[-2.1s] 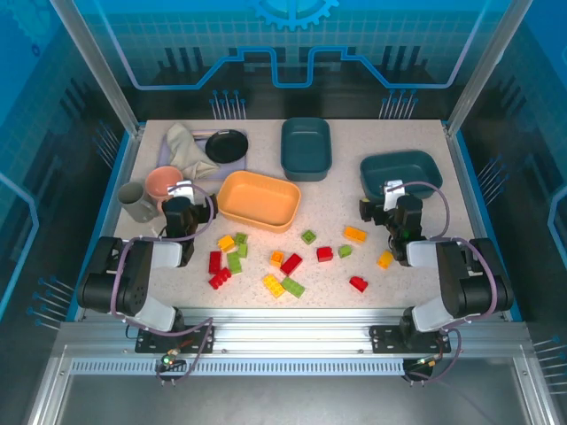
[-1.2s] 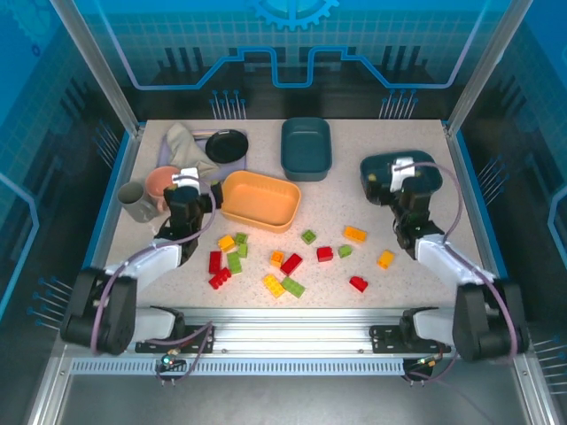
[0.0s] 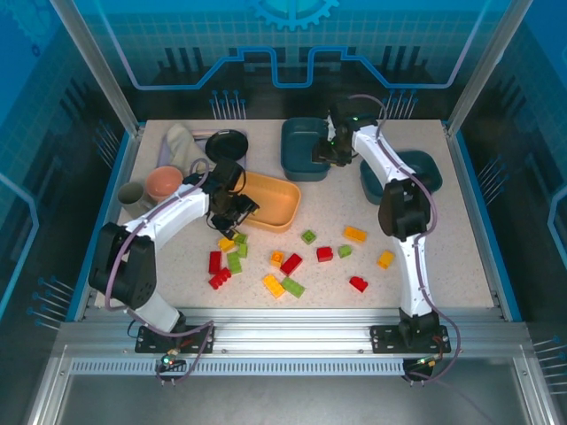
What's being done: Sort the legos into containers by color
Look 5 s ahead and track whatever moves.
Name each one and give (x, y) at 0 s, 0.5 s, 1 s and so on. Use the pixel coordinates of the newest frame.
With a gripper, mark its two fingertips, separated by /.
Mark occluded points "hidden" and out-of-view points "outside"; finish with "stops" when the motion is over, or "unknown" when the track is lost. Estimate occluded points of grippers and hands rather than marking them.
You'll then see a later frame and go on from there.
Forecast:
orange container: (259, 201) (259, 201) (259, 201) (259, 201) (270, 203) (277, 197) (276, 186) (270, 191) (270, 189) stops
teal container: (307, 149) (308, 148) (309, 148) (315, 132) (324, 127) (328, 143) (332, 158) (329, 175) (328, 188) stops
robot's left gripper: (238, 232)/(253, 215) (241, 231)/(255, 214) (242, 229)/(256, 212) (245, 229)/(256, 216) (255, 221)/(257, 217) (261, 197)/(262, 197) (250, 190)/(250, 190) (244, 194)/(244, 194) (245, 191)/(245, 191) (245, 188)/(246, 188) (236, 181)/(254, 179)
robot's right gripper: (316, 161)/(328, 164) (326, 155)/(339, 158) (327, 162)/(332, 163) (339, 147)/(339, 147) (351, 148)/(352, 148) (358, 150)/(358, 150) (360, 174)/(361, 175) (357, 194)/(358, 194) (354, 203)/(354, 203) (352, 203)/(354, 203) (357, 185)/(373, 190)

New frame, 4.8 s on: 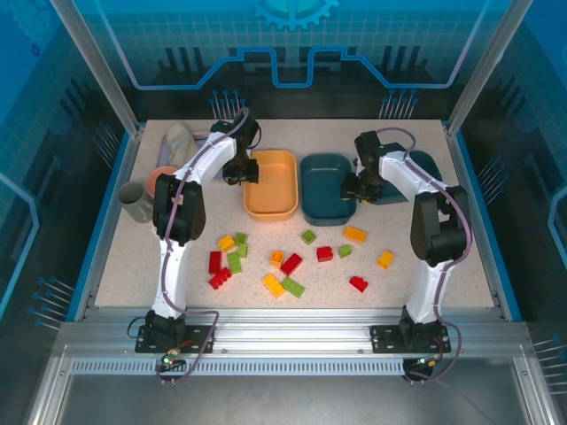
teal container: (400, 176) (400, 176) (400, 176) (395, 178) (389, 184) (382, 187) stops
long red lego brick: (220, 278) (220, 278) (220, 278) (220, 278) (220, 278) (220, 278) (220, 278) (220, 278) (220, 279) (224, 283) (232, 271)
robot's left gripper: (239, 185)/(250, 184) (252, 169)/(272, 164) (277, 200)/(295, 189) (276, 198)/(294, 188) (272, 202)/(291, 192) (262, 203)/(281, 194) (225, 235)/(246, 223) (203, 280)/(227, 267) (208, 279)/(232, 271) (222, 283)/(237, 277) (224, 284)/(231, 281)
robot's right gripper: (345, 198)/(359, 201) (406, 184)/(419, 197) (403, 194)/(409, 203) (418, 191)/(419, 192) (410, 190)/(411, 191) (392, 185)/(407, 184) (361, 141)/(378, 142) (284, 235)/(299, 223) (283, 235)/(298, 224) (285, 241)/(299, 230) (288, 245)/(300, 237)

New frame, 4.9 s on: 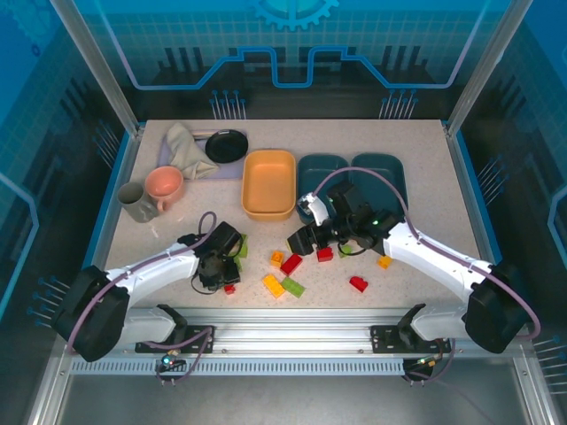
long red lego brick: (228, 283) (249, 222) (268, 175) (275, 183) (282, 190) stops
yellow lego brick: (385, 259) (385, 259) (385, 259) (385, 259) (385, 259) (385, 259) (386, 260) (385, 206) (379, 200) (374, 196) hidden
robot's left gripper: (225, 284)/(233, 281) (238, 238)/(246, 235) (264, 176)/(270, 174) (264, 188)/(277, 185) (265, 174)/(287, 167) (280, 218)/(304, 210) (279, 232)/(302, 223) (278, 212)/(302, 202) (251, 222)/(276, 209) (231, 249)/(252, 242) (235, 253)/(250, 250)
robot's right gripper: (288, 244)/(300, 235) (295, 223)/(309, 216) (336, 186)/(356, 187) (361, 214)/(382, 219) (377, 234)/(399, 242) (381, 250)/(399, 262) (381, 255)/(390, 261) (382, 200)/(390, 203) (369, 193)/(380, 196) (355, 181)/(371, 184) (321, 222)/(336, 221)

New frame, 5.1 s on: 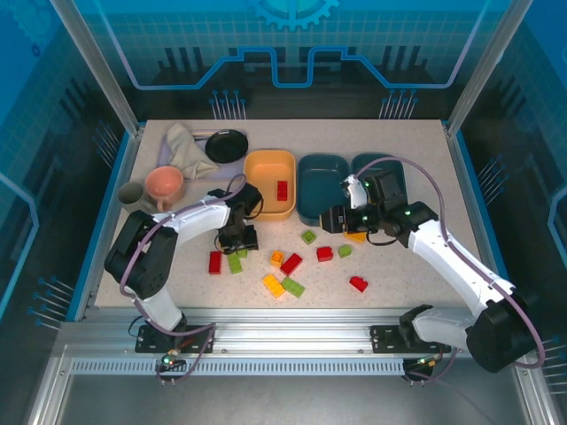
green lego brick: (242, 251) (254, 241) (308, 197) (324, 198) stops
long yellow lego brick: (354, 234) (354, 234) (354, 234) (354, 234) (354, 234) hidden hidden hidden hidden hidden (376, 210)
robot's left gripper: (236, 252)/(250, 250) (243, 249)/(250, 249) (308, 190)/(315, 189) (319, 197)/(328, 195) (316, 191)/(337, 187) (276, 211)/(299, 203) (254, 231)/(277, 222) (250, 236)/(273, 226) (249, 236)/(272, 226) (257, 233)/(280, 224) (267, 222)/(290, 213)
robot's right gripper: (321, 222)/(335, 221) (322, 221)/(335, 220) (343, 210)/(359, 211) (355, 215)/(372, 218) (357, 231)/(376, 234) (347, 238)/(378, 246) (344, 233)/(373, 242) (344, 233)/(370, 242) (346, 231)/(364, 236) (361, 213)/(380, 219) (367, 208)/(384, 212)

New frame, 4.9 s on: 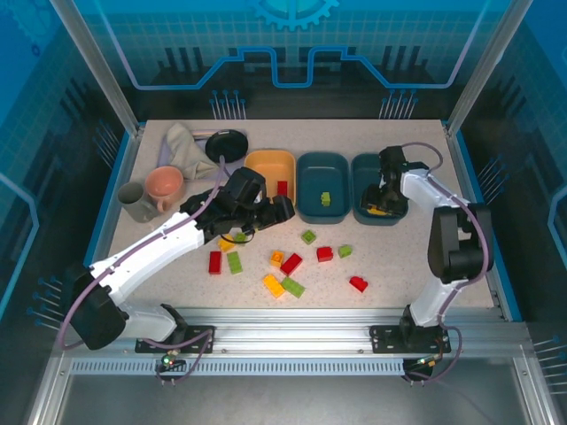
long red lego brick: (215, 262) (215, 262) (215, 262) (215, 262) (211, 264) (227, 244) (246, 218) (266, 192) stops
robot's left gripper: (267, 222)/(290, 212) (241, 242)/(265, 231) (196, 278)/(220, 267) (205, 267)/(222, 261) (208, 269)/(218, 266) (235, 199)/(244, 197) (262, 193)/(271, 192) (255, 188)/(277, 185) (202, 216)/(227, 202) (154, 281)/(177, 260) (145, 292)/(169, 270)
robot's right gripper: (367, 207)/(385, 212) (361, 206)/(384, 211) (314, 204)/(337, 201) (296, 232)/(314, 228) (295, 231)/(312, 227) (301, 204)/(319, 203) (310, 192)/(329, 194) (314, 212)/(335, 211) (261, 247)/(279, 231) (217, 242)/(236, 226) (219, 248)/(234, 236)

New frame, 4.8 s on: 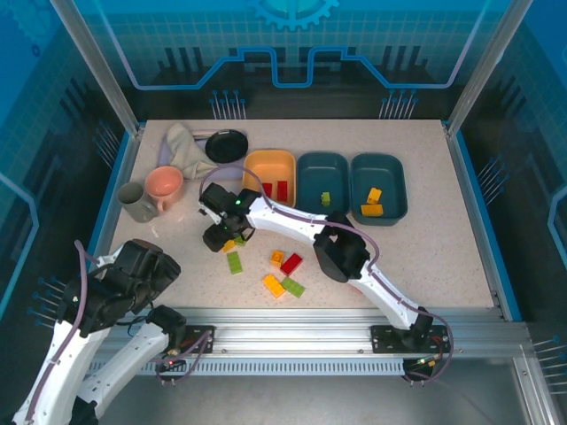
yellow lego brick: (226, 243) hidden hidden hidden (375, 193) (366, 185) (362, 182) stops
long red lego brick: (291, 264) (291, 264) (291, 264) (291, 264) (291, 264) (291, 264) (291, 264) (291, 264) (291, 264) (291, 263) (280, 216)
robot's left gripper: (146, 290)/(170, 268) (145, 292)/(169, 270) (177, 273)/(199, 254) (244, 235)/(267, 223) (268, 226)/(292, 217) (263, 228)/(287, 219) (259, 240)/(282, 235) (293, 241)/(310, 247) (290, 255)/(303, 264) (289, 261)/(295, 266) (289, 216)/(295, 219)
robot's right gripper: (214, 244)/(231, 229) (223, 247)/(232, 239) (234, 226)/(245, 218) (360, 188)/(373, 188) (369, 188)/(381, 189) (357, 177)/(370, 178) (361, 161)/(380, 163) (352, 236)/(375, 237) (345, 251)/(367, 254) (344, 250)/(366, 255) (338, 242)/(357, 243)

